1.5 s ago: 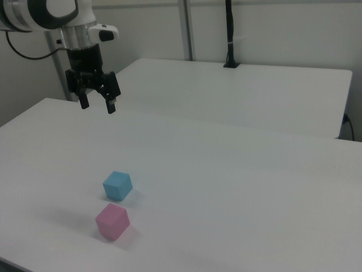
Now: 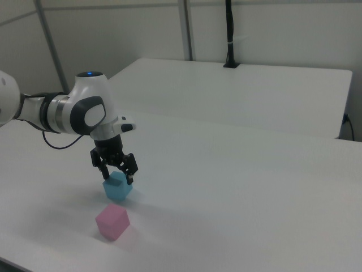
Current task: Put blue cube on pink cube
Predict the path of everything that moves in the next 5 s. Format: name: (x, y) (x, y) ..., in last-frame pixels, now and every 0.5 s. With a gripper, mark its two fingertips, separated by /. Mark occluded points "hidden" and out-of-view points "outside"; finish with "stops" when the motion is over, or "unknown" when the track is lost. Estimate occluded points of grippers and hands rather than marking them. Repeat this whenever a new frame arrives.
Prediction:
blue cube: (118, 186) (117, 185) (117, 184) (118, 185) (119, 186) (120, 185) (119, 178) (117, 149) (114, 119) (101, 131) (88, 144)
gripper: (130, 184)/(108, 179) (129, 184)/(107, 179) (129, 184)/(107, 180) (130, 181)/(108, 176) (130, 183)/(108, 178) (130, 189)/(110, 184) (127, 185)/(114, 182) (119, 142)/(105, 139) (122, 121)/(108, 119) (107, 127)/(92, 124) (84, 148)/(67, 144)

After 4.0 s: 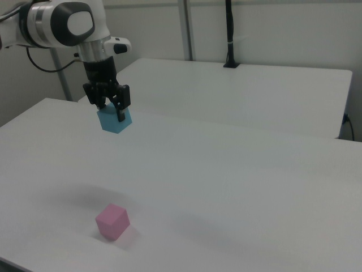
blue cube: (115, 118) (102, 131) (89, 143) (76, 156) (87, 175) (99, 195) (106, 204) (108, 204) stops
gripper: (122, 121)/(108, 119) (109, 126)/(94, 123) (85, 147)/(69, 144) (83, 158)/(67, 155) (100, 188)/(85, 183) (112, 204)/(97, 199) (114, 209)/(99, 205) (116, 207)/(101, 202) (117, 207)/(102, 203) (117, 208)/(102, 203) (118, 209)/(99, 203)

